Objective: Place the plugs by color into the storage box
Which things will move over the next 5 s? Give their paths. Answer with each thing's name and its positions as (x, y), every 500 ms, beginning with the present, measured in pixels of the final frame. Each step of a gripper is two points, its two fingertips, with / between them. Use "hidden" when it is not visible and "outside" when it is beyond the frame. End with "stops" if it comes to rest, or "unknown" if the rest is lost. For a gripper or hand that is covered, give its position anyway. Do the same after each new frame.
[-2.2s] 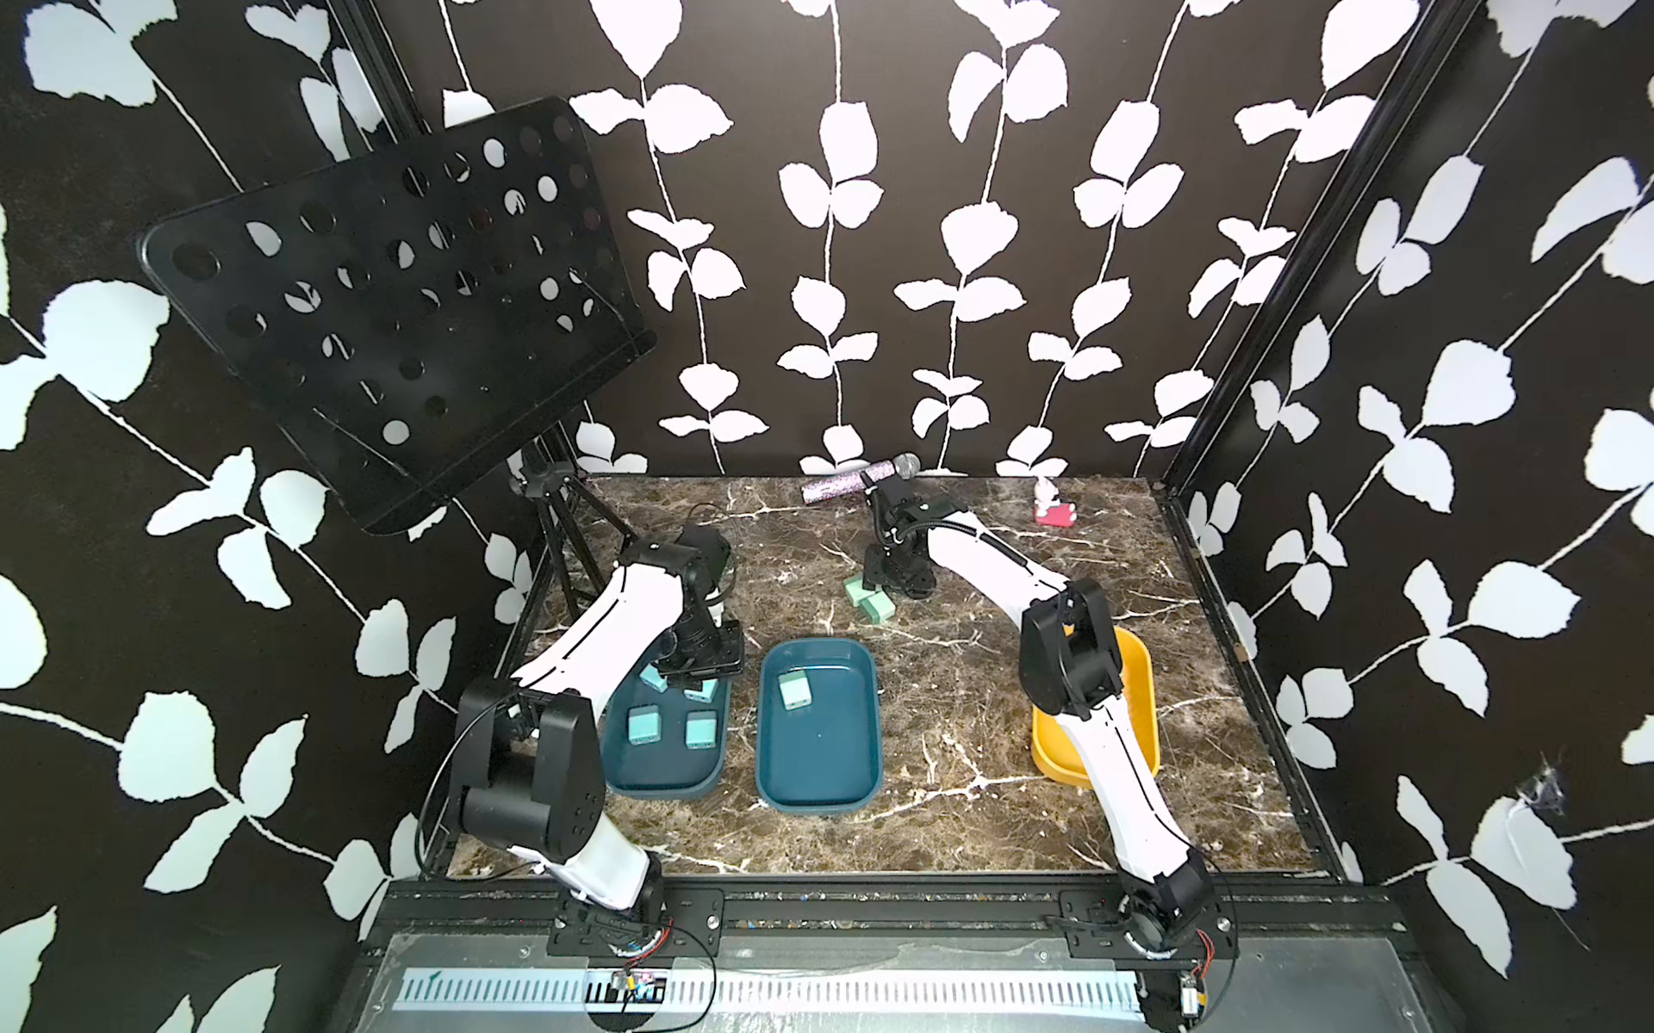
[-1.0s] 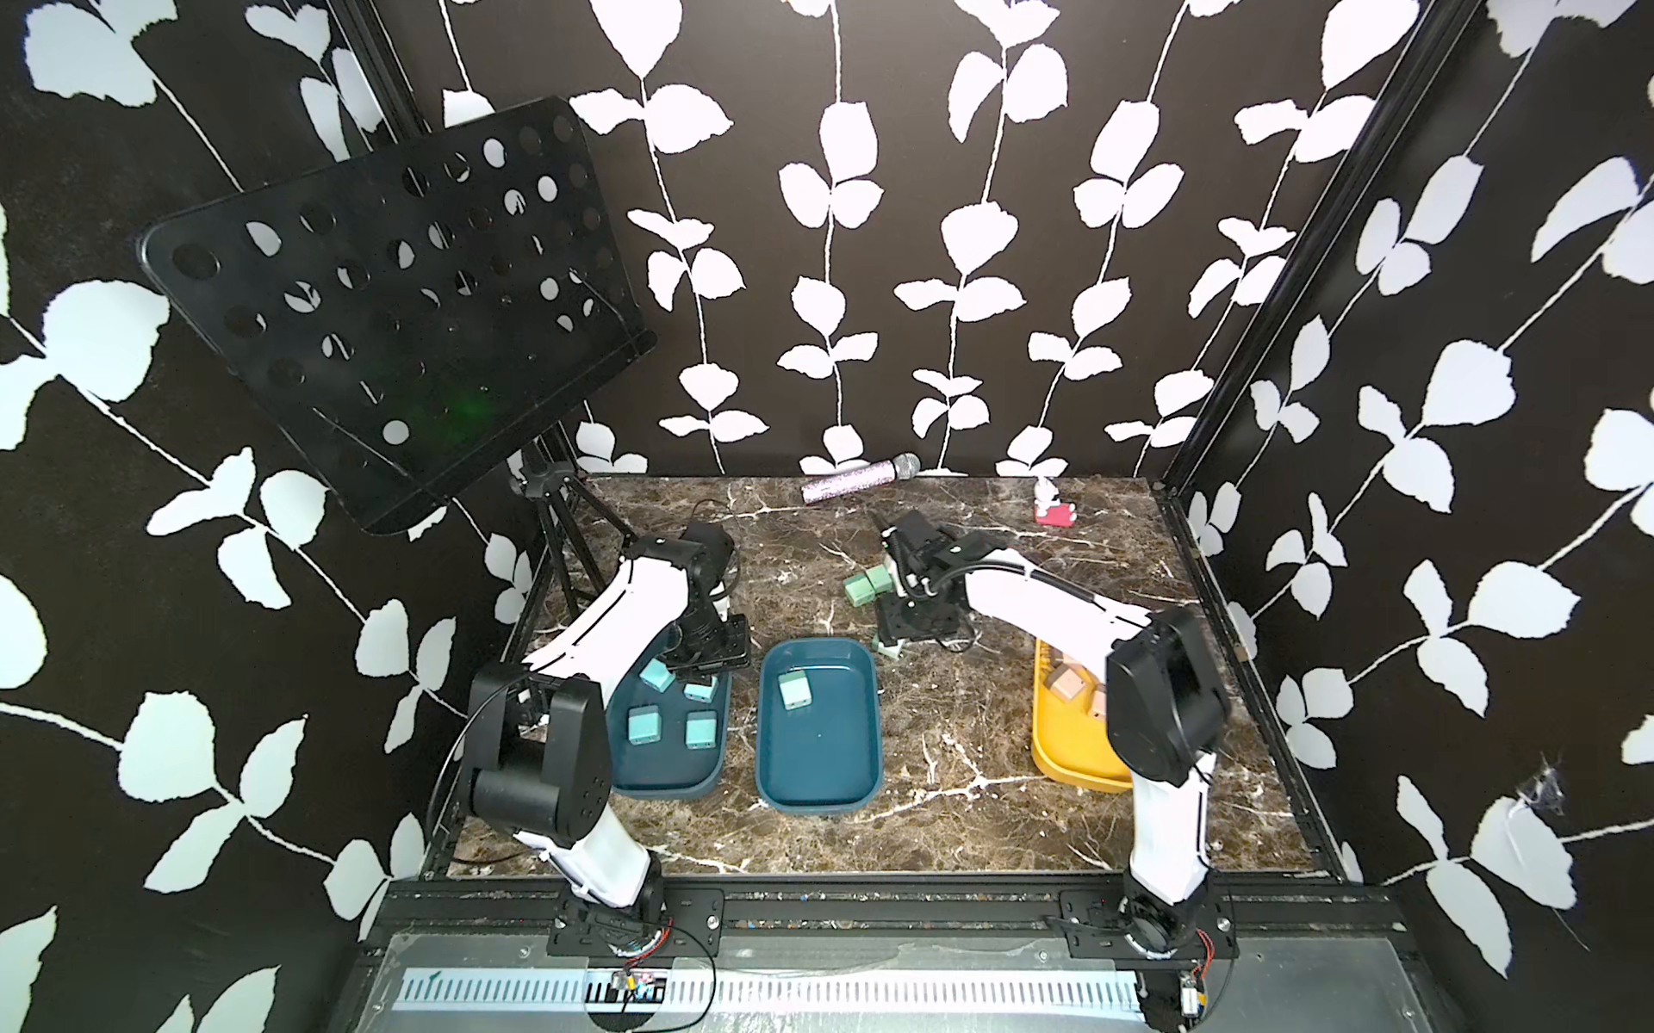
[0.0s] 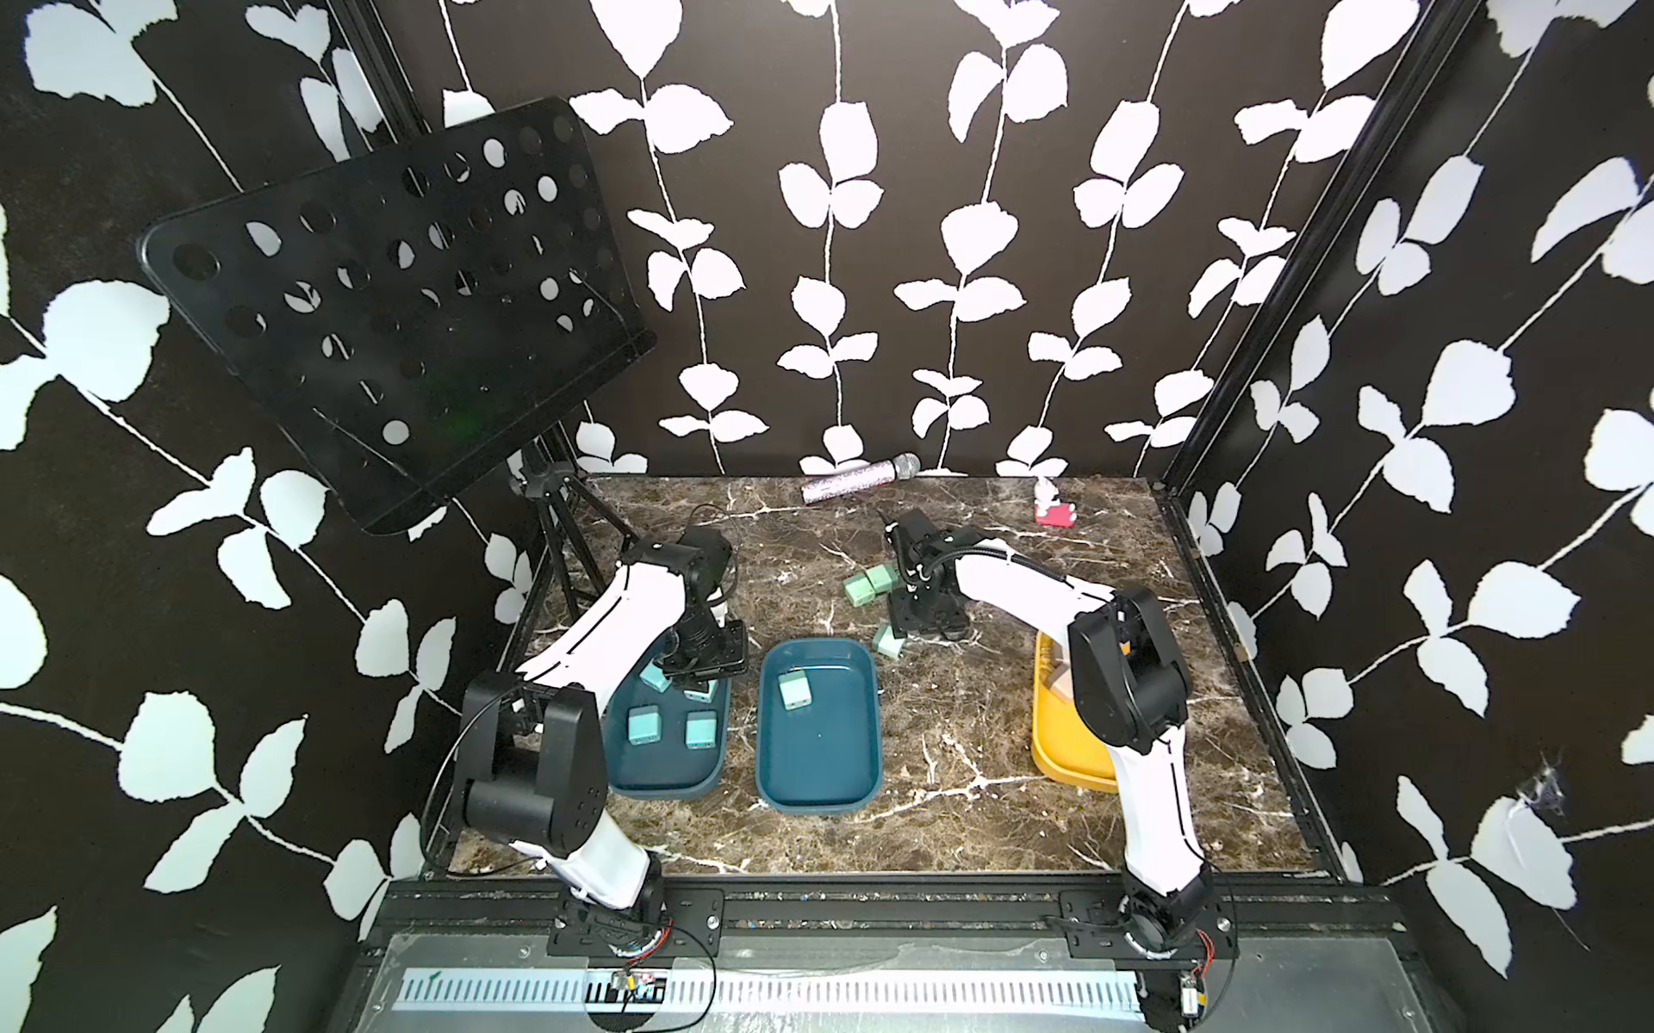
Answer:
pale green plug: (889, 640) (893, 639) (902, 636) (907, 633) (907, 633) (910, 635) (893, 627) (838, 658) (840, 669) (841, 685) (842, 697)
robot's right gripper: (896, 632)/(932, 629) (873, 651)/(907, 645) (885, 647)/(921, 639) (885, 631)/(920, 628) (886, 632)/(915, 631) (891, 632)/(911, 631) (877, 614)/(899, 614) (821, 654)/(843, 652) (821, 666)/(843, 663) (823, 686)/(845, 682) (825, 695)/(846, 692)

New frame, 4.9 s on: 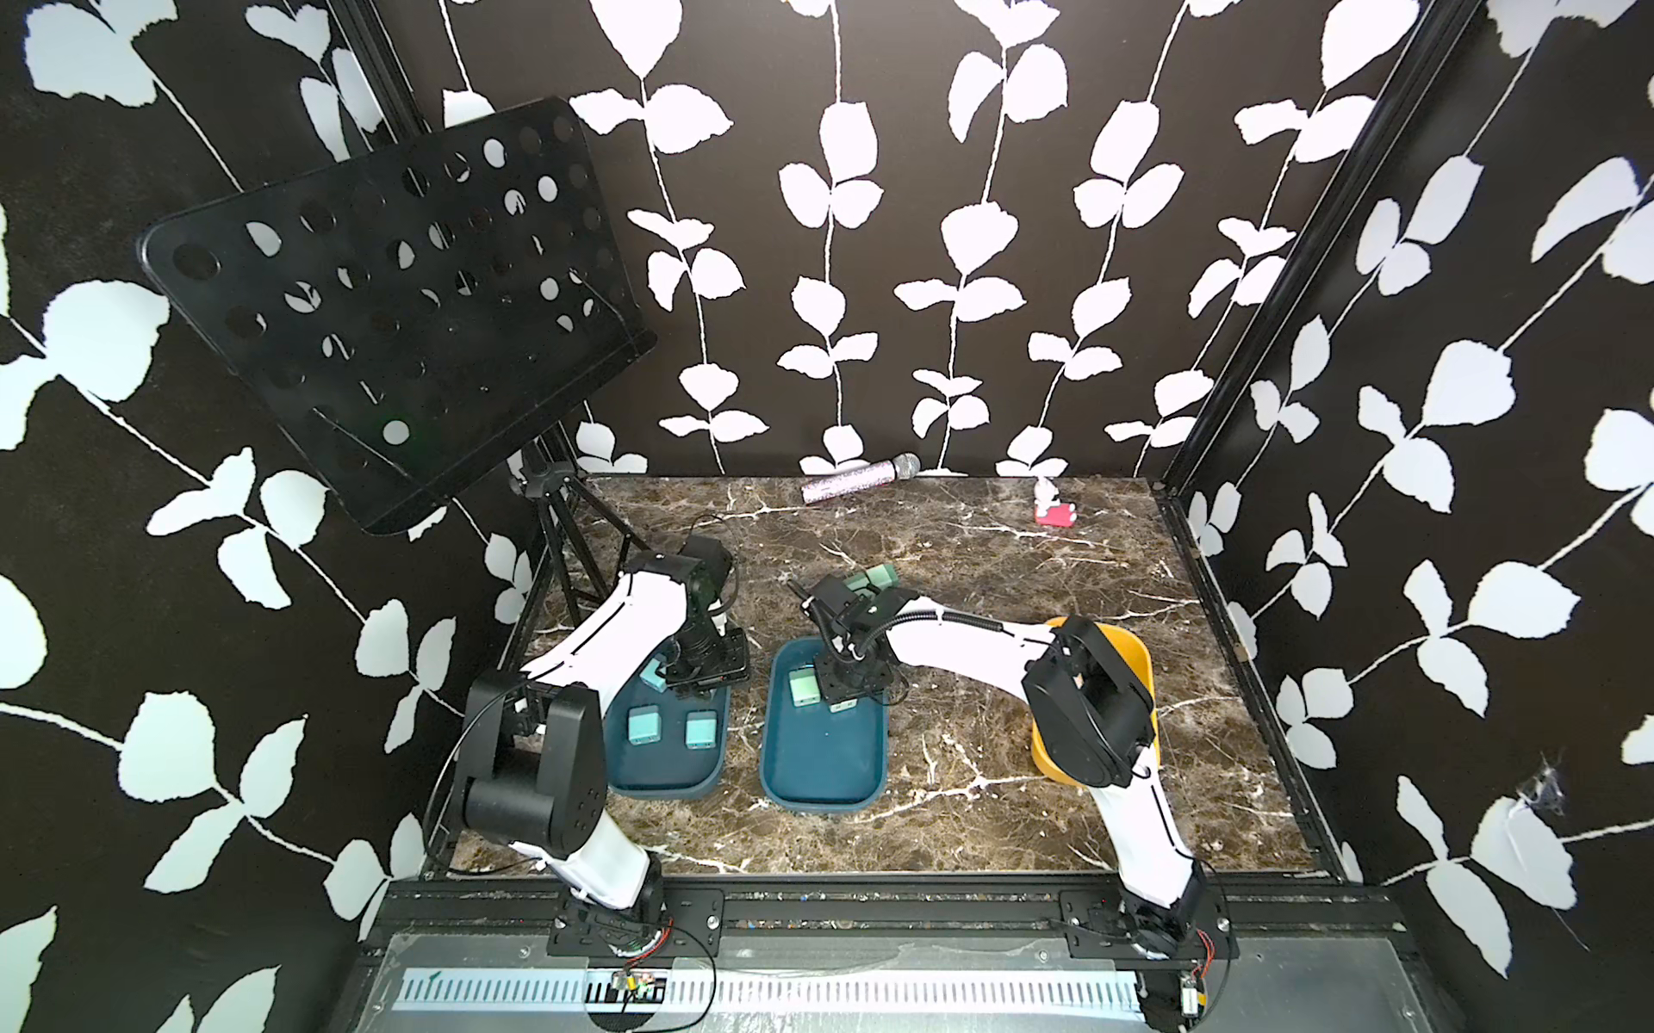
green plug: (879, 578) hidden hidden (879, 581) (879, 581) (881, 582) (886, 594) (917, 638) stops
robot's right gripper: (826, 696)/(847, 693) (823, 695)/(848, 691) (799, 643)/(831, 636) (867, 570)/(900, 572) (869, 568)/(900, 572) (871, 566)/(900, 571) (876, 577)/(899, 581) (915, 621)/(943, 627) (907, 609)/(944, 627) (909, 630)/(946, 648) (912, 639)/(937, 651)

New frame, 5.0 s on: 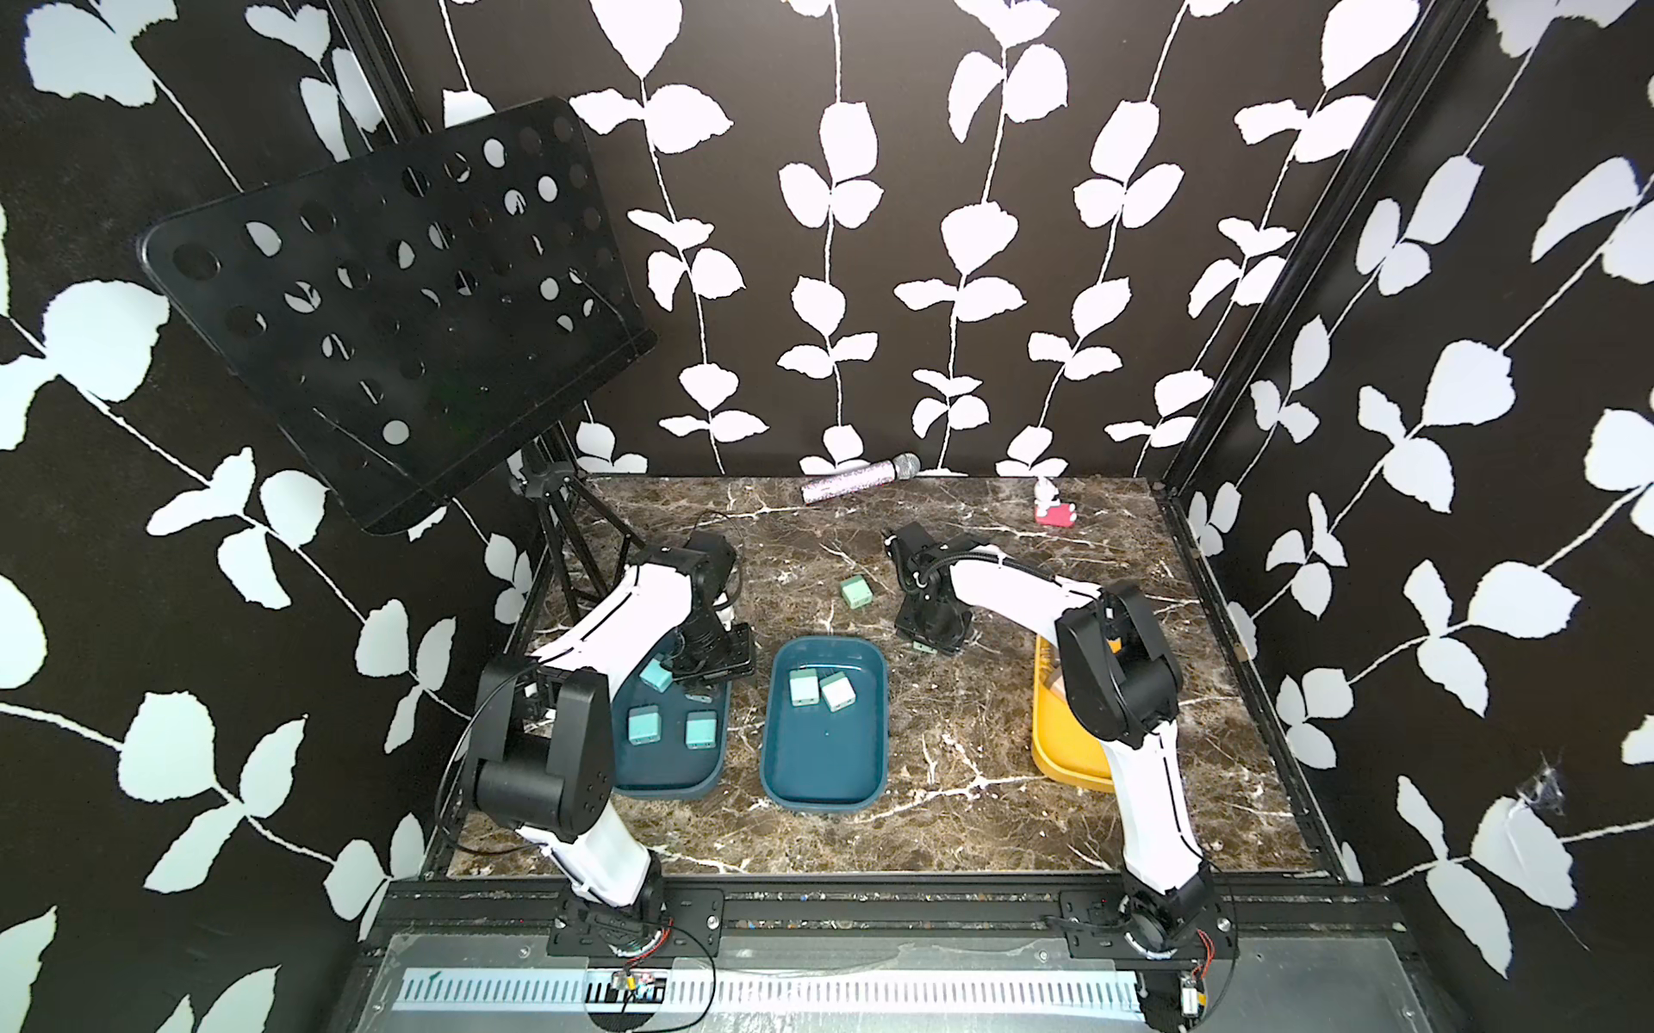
green plug: (923, 640) (923, 640) (843, 695) (839, 724) stops
robot's right gripper: (912, 639)/(937, 651) (912, 641)/(933, 648) (824, 691)/(849, 694) (822, 730)/(846, 731) (825, 750)/(849, 752) (807, 720)/(845, 723) (840, 594)/(880, 602) (849, 578)/(885, 588) (841, 573)/(874, 586) (841, 578)/(874, 587) (851, 591)/(880, 594)

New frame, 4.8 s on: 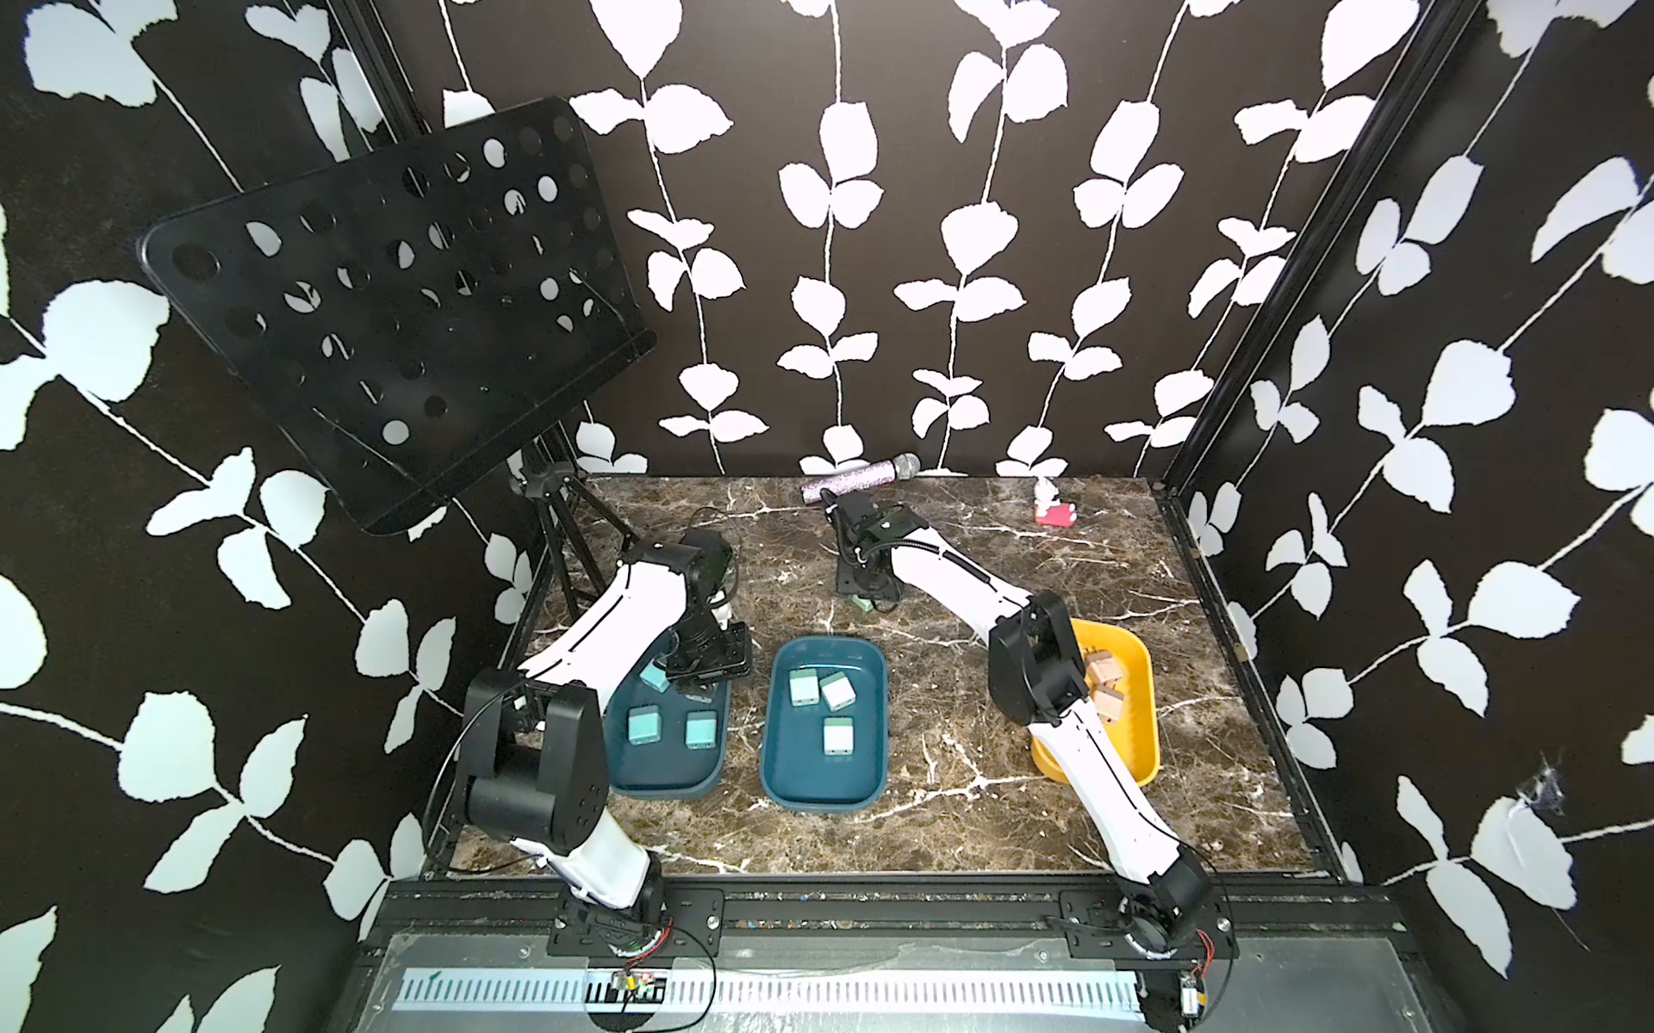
green plug: (863, 599) (872, 601) (872, 619) (837, 688) (806, 739) (804, 745) (807, 731) stops
robot's right gripper: (848, 589)/(880, 593) (855, 596)/(885, 599) (866, 579)/(898, 581) (810, 706)/(845, 700) (781, 730)/(815, 726) (784, 742)/(818, 737) (784, 723)/(821, 720) (782, 717)/(817, 715) (781, 728)/(819, 724) (782, 722)/(825, 719) (912, 614)/(954, 630)

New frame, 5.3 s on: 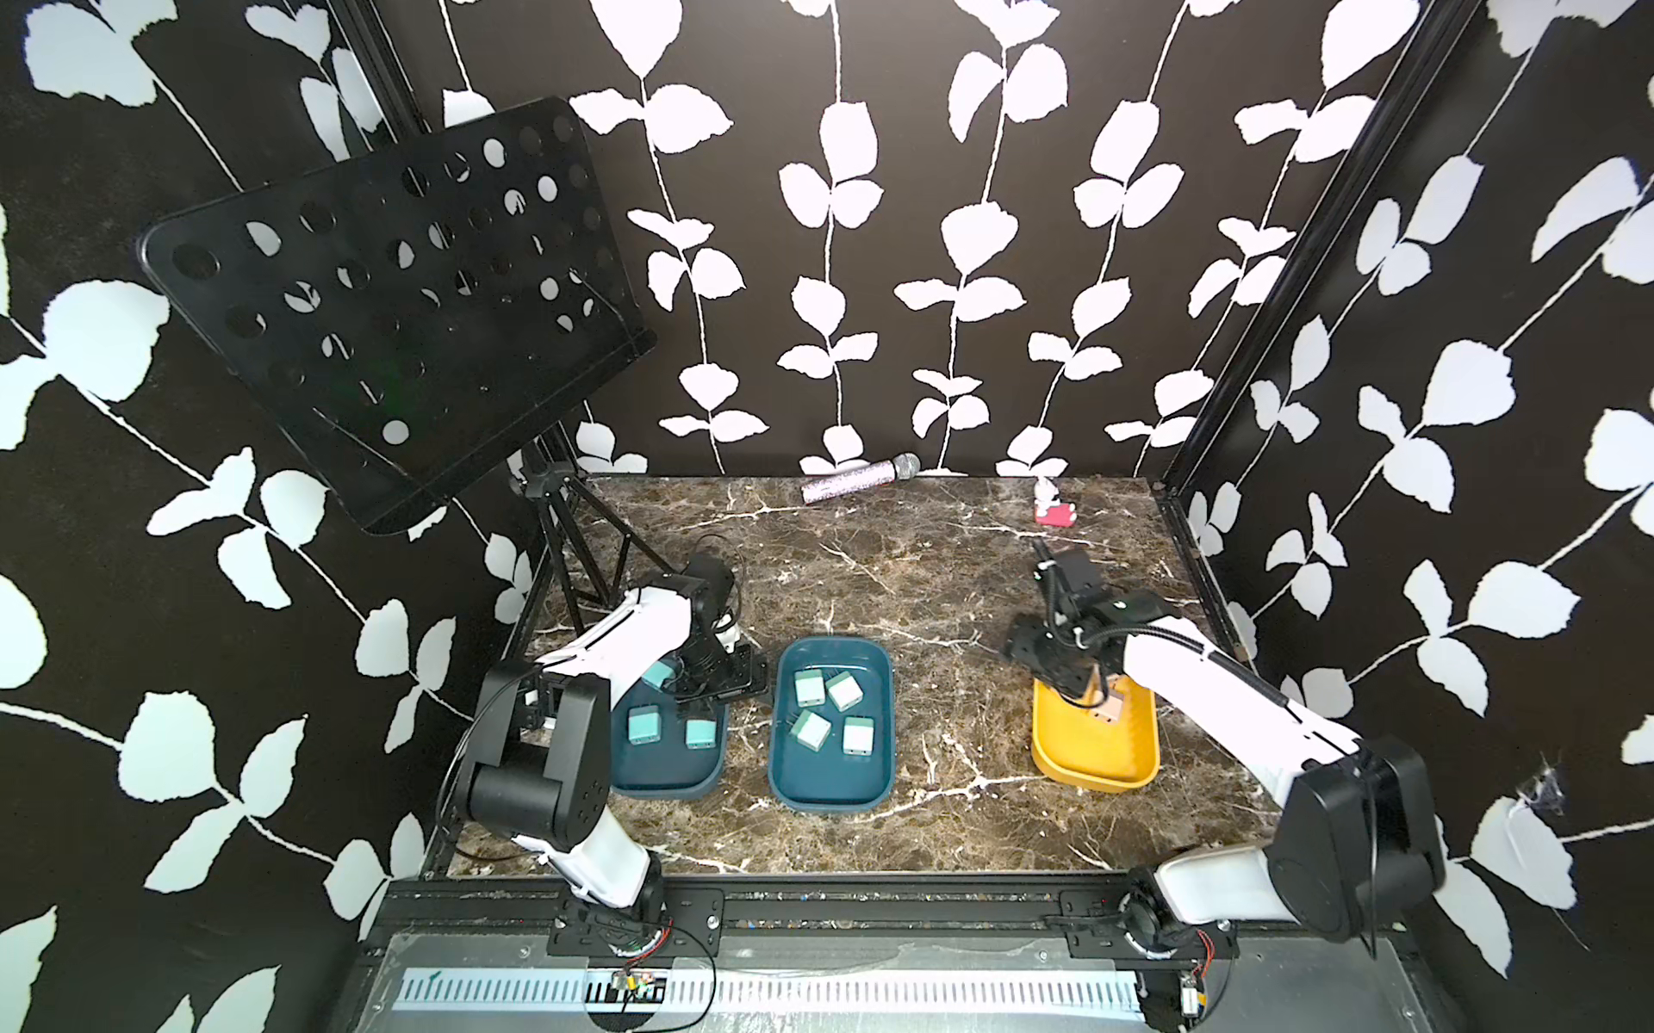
pale green plug: (845, 692) (850, 690) (853, 690) (847, 695) (855, 672) (873, 631) stops
green plug: (858, 736) (866, 736) (866, 736) (864, 740) (875, 713) (895, 665) stops
green plug: (811, 731) (819, 731) (819, 731) (816, 740) (828, 717) (851, 673) stops
teal box with blue plugs: (664, 715) (664, 715) (680, 715) (700, 721) (724, 702) (752, 668) (757, 652) stops
teal box with green plugs: (832, 723) (840, 723) (843, 723) (839, 732) (850, 708) (872, 663) stops
yellow box with pink plugs: (1096, 705) (1088, 705) (1018, 690) (1002, 690) (988, 657) (977, 602) (979, 589) stops
robot's left gripper: (718, 717)/(771, 703) (727, 712)/(778, 697) (740, 709)/(788, 692) (759, 707)/(807, 692) (778, 693)/(827, 678) (805, 649)/(851, 634) (805, 633)/(856, 622) (750, 591)/(810, 587) (707, 642)/(769, 635) (703, 659)/(766, 649) (696, 675)/(760, 662)
robot's right gripper: (999, 652)/(1040, 677) (989, 676)/(1023, 701) (901, 662)/(934, 679) (874, 675)/(907, 690) (879, 639)/(908, 661) (875, 578)/(901, 601) (891, 585)/(920, 608) (940, 591)/(973, 614) (952, 574)/(983, 597) (911, 580)/(940, 601) (921, 578)/(942, 594)

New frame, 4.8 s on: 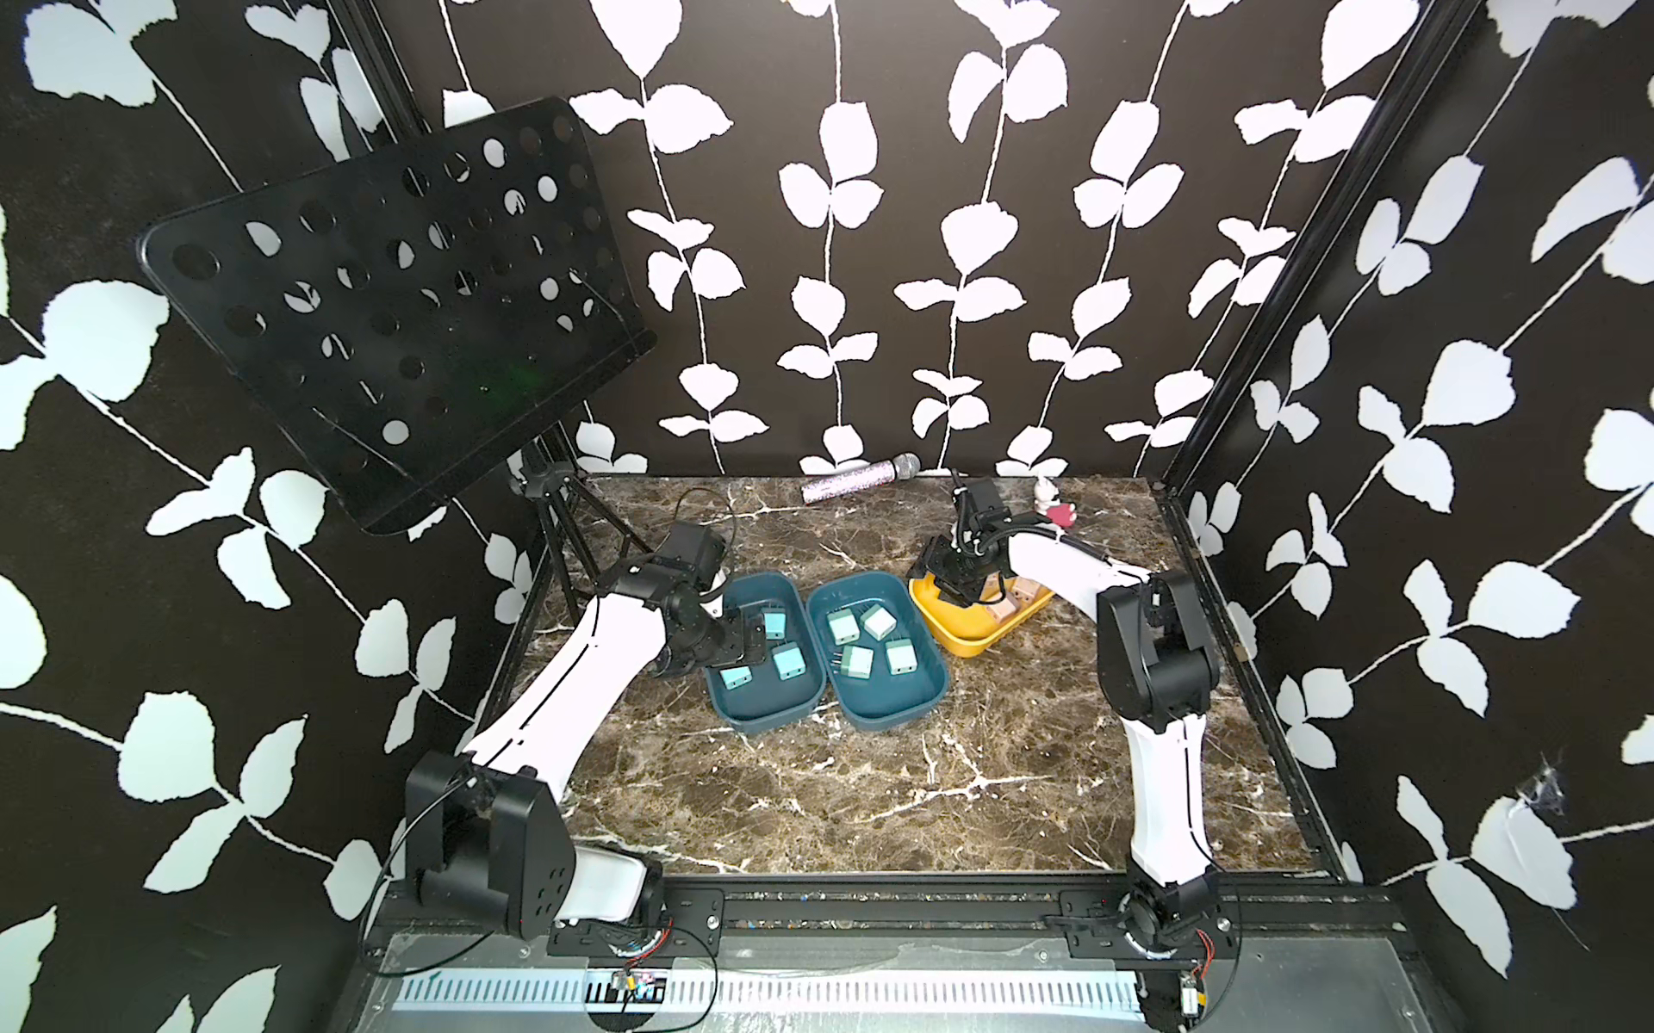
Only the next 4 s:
yellow box with pink plugs: (982, 589) (1018, 594) stops
robot's left gripper: (699, 667)/(762, 655) (696, 678)/(759, 664) (687, 696)/(751, 682) (648, 650)/(716, 652) (632, 679)/(697, 683) (646, 610)/(707, 612) (607, 616)/(669, 607) (649, 612)/(708, 615) (647, 609)/(706, 613)
robot's right gripper: (910, 573)/(936, 594) (948, 590)/(967, 604) (953, 586)/(972, 600) (1000, 592)/(1041, 611) (1092, 654)/(1155, 668) (1106, 668)/(1176, 683) (1085, 618)/(1150, 627) stops

